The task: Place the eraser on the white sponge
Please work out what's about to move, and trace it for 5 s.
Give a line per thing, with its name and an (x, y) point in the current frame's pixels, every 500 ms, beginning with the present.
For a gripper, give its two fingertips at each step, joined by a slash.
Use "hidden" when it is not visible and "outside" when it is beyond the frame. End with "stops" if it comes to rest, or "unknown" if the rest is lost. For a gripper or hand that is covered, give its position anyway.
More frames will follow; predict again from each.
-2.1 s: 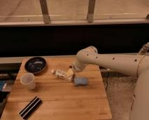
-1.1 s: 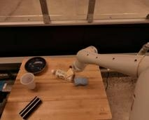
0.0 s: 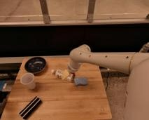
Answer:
robot's right gripper: (63, 78)/(75, 70) (44, 86)/(53, 74) (36, 90)/(44, 77) (35, 93)/(43, 79) (27, 100)/(34, 85) (25, 107)/(32, 91) (25, 108)/(32, 92) (26, 106)/(30, 90) (30, 108)/(32, 92) (34, 112)/(37, 95) (32, 112)/(35, 95)

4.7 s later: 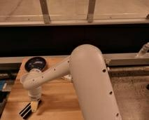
black eraser with white stripes: (31, 108) (31, 108) (31, 108) (31, 108) (31, 106) (32, 105) (38, 98) (46, 85) (58, 75) (62, 73) (65, 73)
robot's right gripper: (33, 112)/(36, 95) (31, 112)/(34, 95) (27, 114)/(30, 97) (28, 116)/(30, 99) (28, 114)/(30, 103) (29, 109)/(30, 107) (33, 102)/(33, 101) (45, 86)/(45, 85) (57, 74)/(57, 73) (60, 73)/(61, 72) (62, 73)/(62, 72)

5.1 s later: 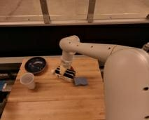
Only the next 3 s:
black eraser with white stripes: (65, 73) (71, 74) (77, 76) (82, 78) stops
robot's right gripper: (64, 72)/(65, 72) (79, 73)/(79, 72) (82, 77)/(83, 77) (79, 77)/(82, 76) (75, 79)/(84, 75) (74, 79)/(84, 74) (74, 76)/(84, 71)

